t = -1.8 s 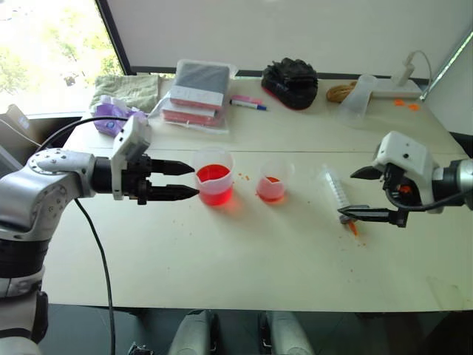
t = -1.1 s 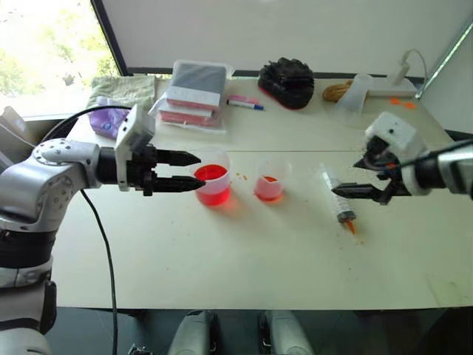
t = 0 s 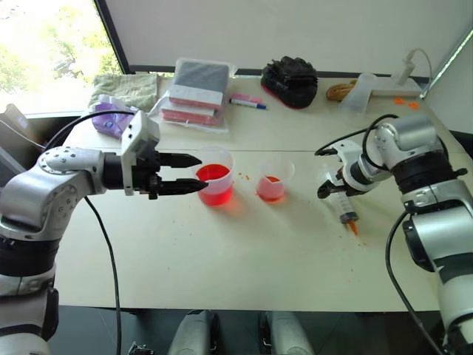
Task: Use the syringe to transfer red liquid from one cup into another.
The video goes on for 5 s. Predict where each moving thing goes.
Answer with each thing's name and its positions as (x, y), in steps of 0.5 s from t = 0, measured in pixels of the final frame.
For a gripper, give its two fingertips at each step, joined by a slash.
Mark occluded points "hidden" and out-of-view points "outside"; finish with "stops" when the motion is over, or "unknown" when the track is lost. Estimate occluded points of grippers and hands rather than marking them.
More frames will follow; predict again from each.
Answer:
clear syringe with orange tip: (338, 198) (334, 151) (326, 92) (252, 70) (211, 104) (206, 134) (207, 144) (205, 148) stops
left gripper: (202, 163)/(209, 184) (198, 154)/(205, 175) (193, 141)/(200, 162) (183, 111)/(192, 131) (172, 91)/(182, 113) (171, 97)/(179, 118) (174, 108)/(183, 128) (181, 109)/(189, 128) (192, 104)/(199, 121) (200, 107)/(204, 118) (208, 111)/(210, 115)
right gripper: (320, 196)/(342, 189) (319, 150)/(336, 143) (312, 93)/(330, 85) (237, 80)/(258, 71) (196, 113)/(219, 101) (193, 139)/(213, 128) (195, 148)/(215, 138) (193, 152)/(213, 141) stops

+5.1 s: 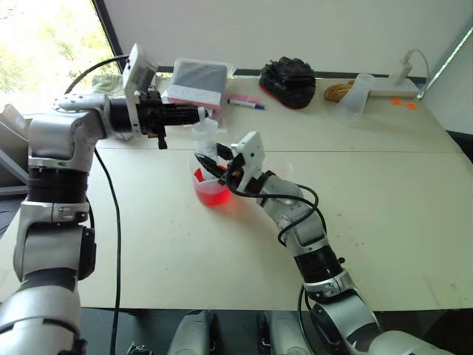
clear syringe with orange tip: (206, 149) (208, 145) (209, 143) (210, 141) (204, 147) (200, 152) (207, 141) (229, 114) (263, 78) (288, 80) (286, 104)
left gripper: (210, 112)/(211, 114) (212, 106)/(213, 109) (213, 101)/(214, 104) (216, 97)/(216, 100) (207, 103)/(208, 106) (192, 104)/(199, 117) (170, 104)/(183, 122) (160, 107)/(174, 123) (180, 97)/(193, 113) (211, 89)/(222, 106) (247, 85)/(255, 103)
right gripper: (194, 154)/(214, 143) (196, 151)/(215, 140) (196, 149)/(216, 139) (197, 149)/(218, 140) (192, 156)/(211, 146) (188, 161)/(207, 150) (195, 151)/(214, 141) (216, 124)/(238, 115) (246, 85)/(275, 77) (268, 88)/(298, 80) (268, 111)/(295, 105)

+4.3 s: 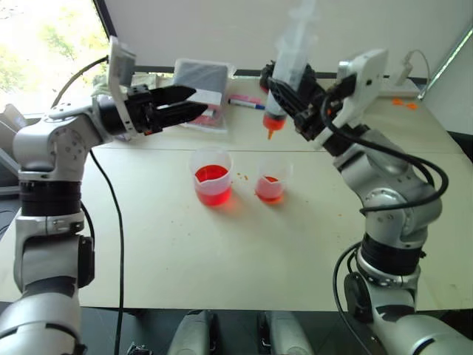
clear syringe with orange tip: (288, 71) (286, 95) (285, 118) (284, 129) (286, 131) (286, 133) (285, 136) (287, 137) (290, 133) (294, 111) (316, 107)
left gripper: (197, 91)/(208, 106) (233, 87)/(242, 104) (269, 82)/(275, 102) (289, 83)/(296, 100) (298, 88)/(303, 98) (304, 94)/(307, 98) (300, 103)/(303, 106) (296, 108)/(301, 114) (286, 97)/(294, 110) (242, 102)/(249, 113) (204, 138)/(211, 148)
right gripper: (268, 78)/(299, 70) (268, 102)/(296, 95) (268, 125)/(293, 120) (269, 135)/(292, 130) (269, 136)/(293, 132) (270, 138)/(294, 134) (269, 140)/(294, 135) (272, 140)/(295, 136) (274, 137)/(298, 132) (277, 117)/(304, 110) (298, 112)/(325, 104)

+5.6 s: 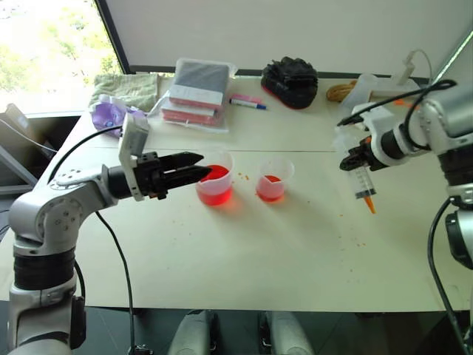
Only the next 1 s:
clear syringe with orange tip: (354, 168) (340, 188) (331, 193)
right gripper: (341, 167)/(358, 158) (326, 184)/(345, 176) (315, 186)/(341, 180)

